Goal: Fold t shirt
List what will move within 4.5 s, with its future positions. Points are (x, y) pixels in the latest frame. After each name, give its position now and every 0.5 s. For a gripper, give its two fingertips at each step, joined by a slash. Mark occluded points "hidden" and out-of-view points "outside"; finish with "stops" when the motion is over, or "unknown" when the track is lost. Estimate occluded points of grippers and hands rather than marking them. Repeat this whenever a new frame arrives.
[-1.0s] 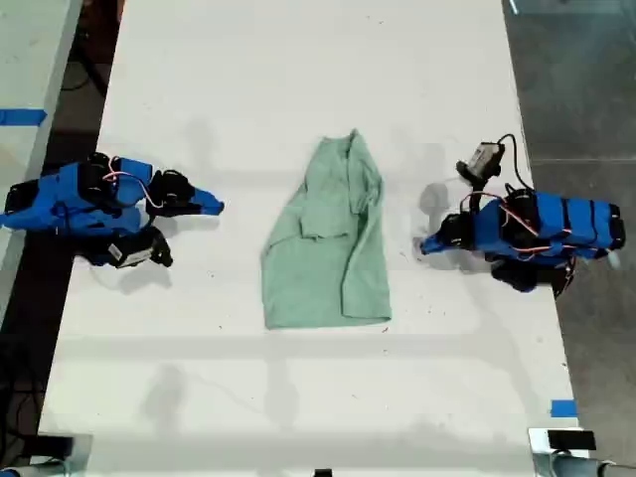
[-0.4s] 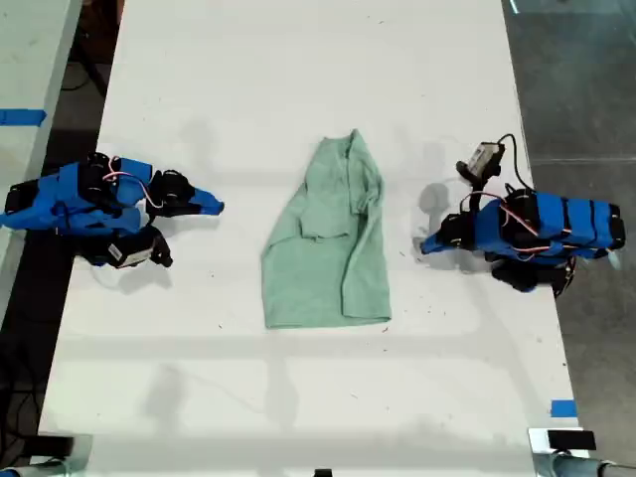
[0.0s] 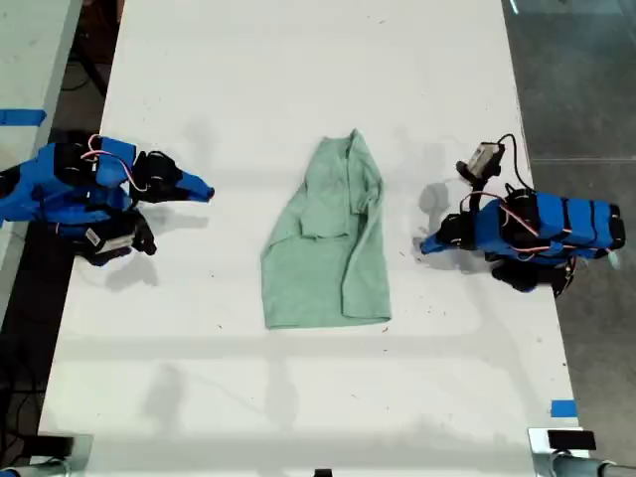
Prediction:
robot's left gripper: (215, 202)/(215, 202) (249, 241)/(257, 240) (264, 268)/(273, 267) (278, 276)/(279, 276) (270, 270)/(270, 270) (302, 255)/(303, 255) (338, 261)/(340, 260) (340, 265)/(347, 265) (299, 235)/(306, 234) (225, 204)/(225, 204)

